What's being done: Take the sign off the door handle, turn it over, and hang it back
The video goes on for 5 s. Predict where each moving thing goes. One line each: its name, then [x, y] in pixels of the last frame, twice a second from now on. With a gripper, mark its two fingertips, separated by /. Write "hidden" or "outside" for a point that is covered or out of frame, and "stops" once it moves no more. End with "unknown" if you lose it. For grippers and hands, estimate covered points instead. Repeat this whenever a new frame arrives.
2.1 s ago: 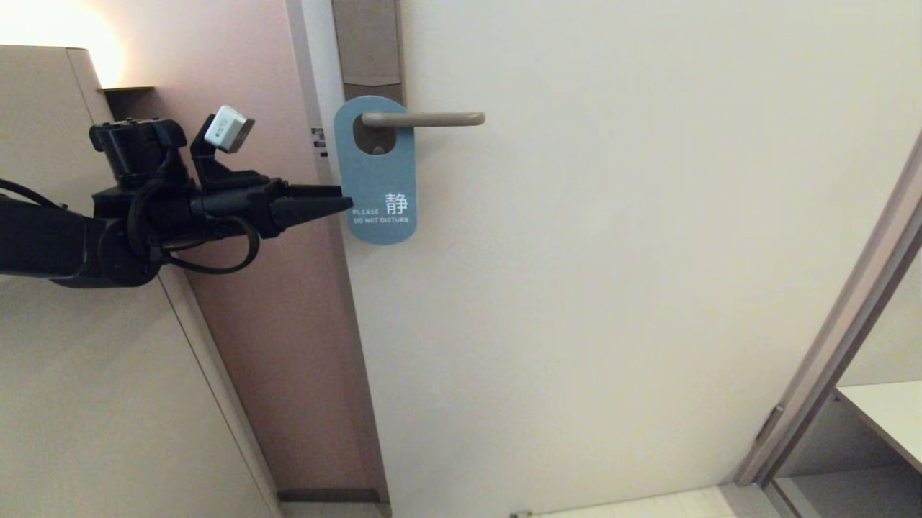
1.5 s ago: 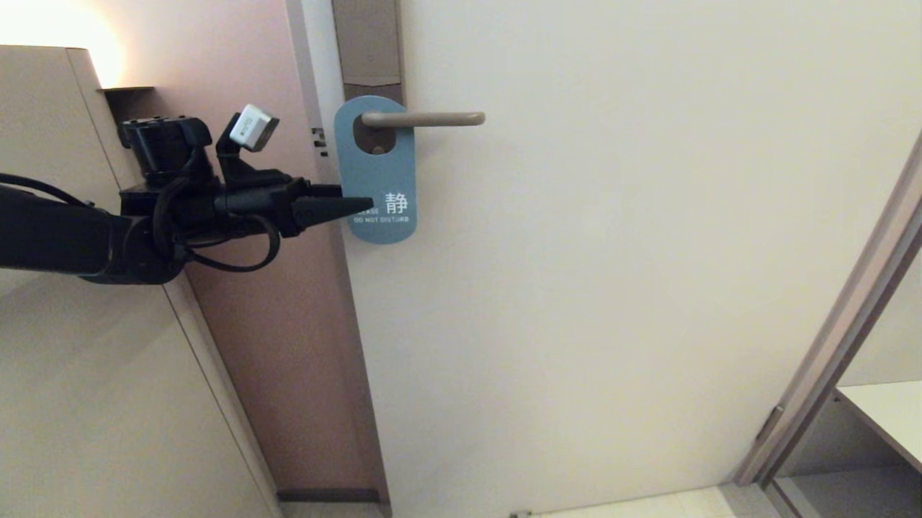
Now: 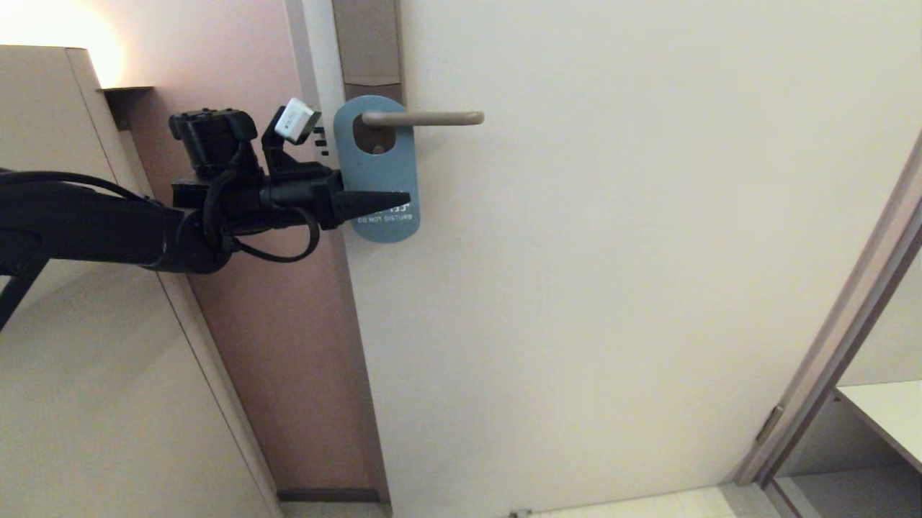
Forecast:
blue do-not-disturb sign: [377, 170] [377, 171] [377, 173] [370, 170] [363, 168] [356, 166] [355, 170] [356, 171] [360, 174] [365, 176] [371, 177]
robot's left gripper: [403, 187]/[407, 201] [402, 186]/[406, 200] [401, 185]/[401, 187] [393, 181]/[393, 181] [382, 180]/[382, 181] [379, 177]/[380, 178] [376, 185]/[377, 186] [376, 180]/[377, 181] [382, 187]/[383, 188] [385, 188]/[387, 189] [391, 187]/[393, 188]

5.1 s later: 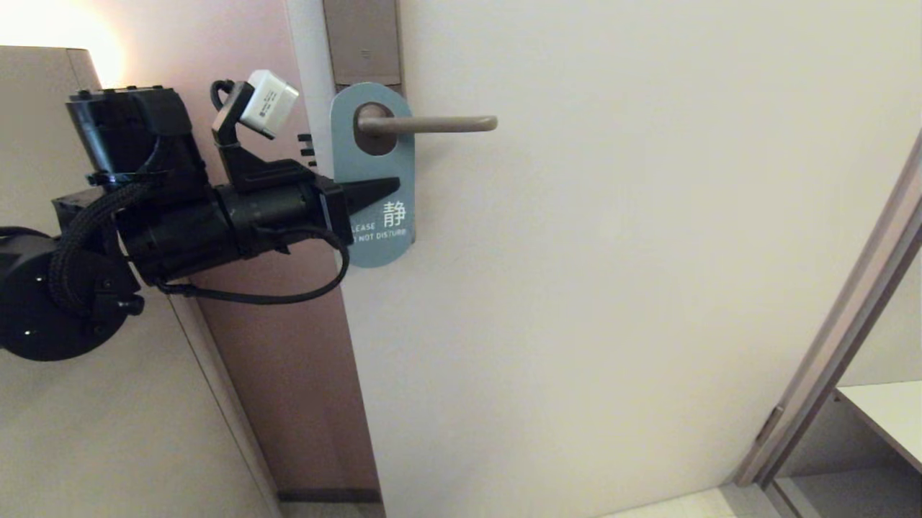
blue do-not-disturb sign: [373, 177] [386, 175] [399, 177] [414, 168] [432, 158] [445, 156] [454, 158] [459, 161] [457, 163] [447, 158] [449, 153]
robot's left gripper: [394, 187]/[396, 188] [409, 185]/[411, 185] [419, 189]/[420, 190] [431, 176]/[432, 177] [445, 171]/[447, 171] [457, 167]/[459, 168] [461, 171]/[463, 171] [470, 176]/[473, 177] [464, 178]/[466, 178] [454, 172]/[456, 172] [461, 166]/[463, 166]

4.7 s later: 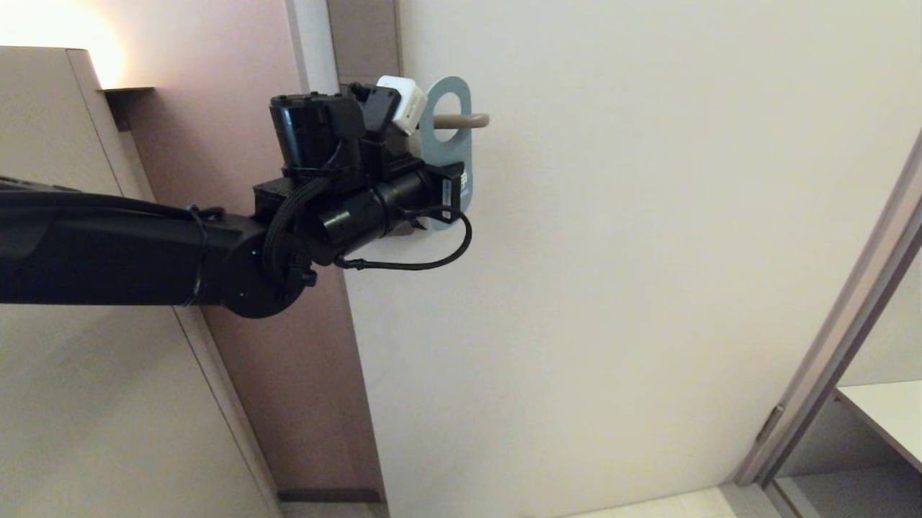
blue do-not-disturb sign: [447, 154] [451, 153] [455, 155] [459, 157] [464, 151] [488, 158] [497, 166] [505, 174] [513, 183] [519, 215] [524, 248]
robot's left gripper: [457, 169]/[459, 169] [462, 167]/[464, 168] [467, 168]/[469, 169] [466, 171]/[468, 171] [477, 164]/[479, 165] [498, 171]/[500, 171] [513, 191]/[516, 192] [545, 229]/[548, 231] [544, 227]/[547, 229] [538, 311]/[540, 314] [553, 282]/[555, 285]

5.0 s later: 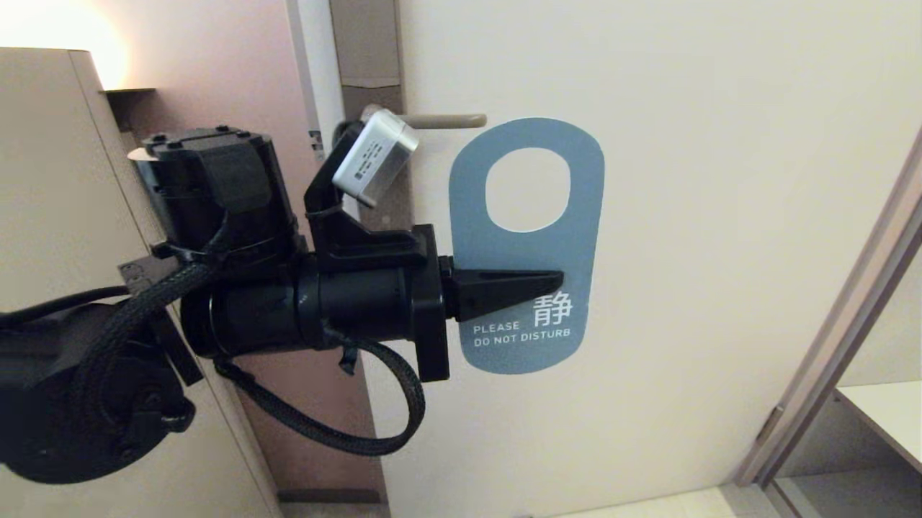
blue do-not-disturb sign: [524, 248] [565, 235] [609, 228] [620, 226] [619, 216] [623, 217] [637, 209] [667, 211] [704, 227] [719, 229] [710, 255]
robot's left gripper: [553, 282]/[555, 285] [581, 258]/[583, 260] [630, 257]/[632, 258] [636, 252]/[638, 253] [639, 241]/[641, 242] [640, 246]/[642, 247] [654, 246]/[656, 248] [706, 229]/[709, 230] [733, 255]/[736, 256] [750, 250]/[753, 251] [740, 280]/[743, 281]
robot's right gripper: outside outside [838, 386]/[838, 385] [742, 341]/[742, 340] [710, 323]/[716, 309] [695, 347]/[717, 300] [691, 359]/[717, 296] [677, 350]/[703, 281] [678, 357]/[701, 283] [676, 356]/[697, 278] [674, 382]/[692, 295]

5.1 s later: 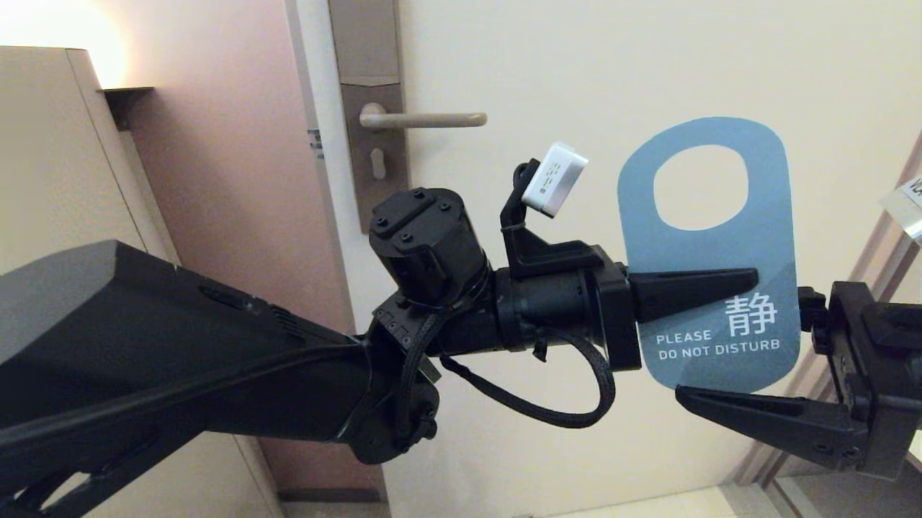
blue do-not-disturb sign: [710, 258] [709, 259] [710, 260] [710, 263] [708, 263] [706, 262] [704, 263] [703, 264] [708, 262] [720, 257] [734, 260]
robot's left gripper: [740, 282]/[743, 284] [739, 286]/[742, 288] [741, 288]/[743, 290] [743, 292]/[746, 293] [729, 285]/[766, 305] [697, 287]/[762, 325] [630, 277]/[687, 309] [570, 250]/[615, 273] [525, 236]/[534, 241] [373, 259]/[374, 260] [222, 288]/[224, 288]
robot's right gripper: [674, 383]/[692, 295] [674, 384]/[692, 297] [680, 337]/[685, 313] [681, 332]/[682, 328] [681, 331]/[682, 328] [678, 331]/[679, 329] [674, 332]/[675, 329] [674, 333]/[675, 330] [678, 331]/[679, 329] [683, 329]/[684, 326] [694, 332]/[695, 329]

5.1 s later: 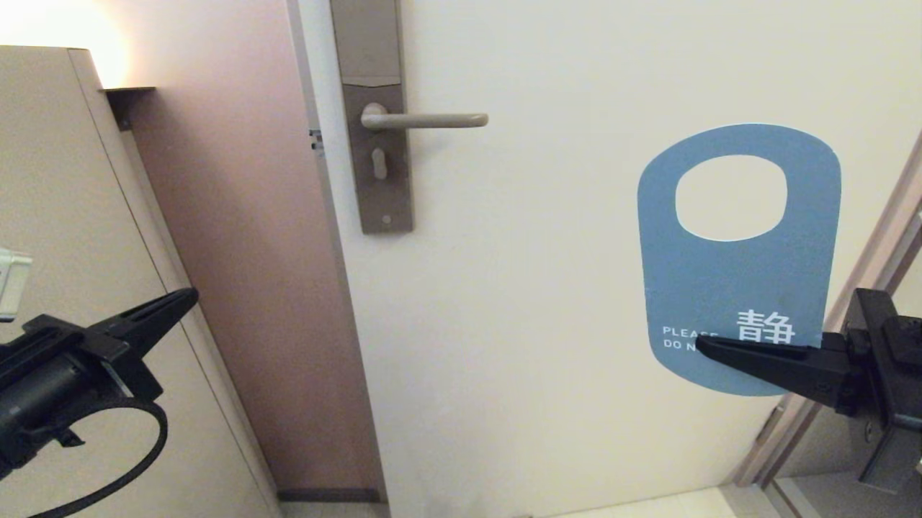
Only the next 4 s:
blue do-not-disturb sign: [738, 262] [747, 270] [760, 277] [775, 280] [778, 288] [782, 294] [787, 299] [773, 297] [753, 284]
robot's left gripper: [193, 299]/[194, 300] [116, 361]/[118, 361] [42, 478]/[45, 478] outside outside outside outside outside outside
robot's right gripper: [697, 334]/[698, 331] [704, 340]/[705, 338] [712, 347]/[712, 344] [722, 353]/[723, 350] [724, 360]/[725, 357] [731, 370]/[732, 367] [732, 369]/[732, 366] [719, 363]/[719, 360] [703, 354]/[704, 352]

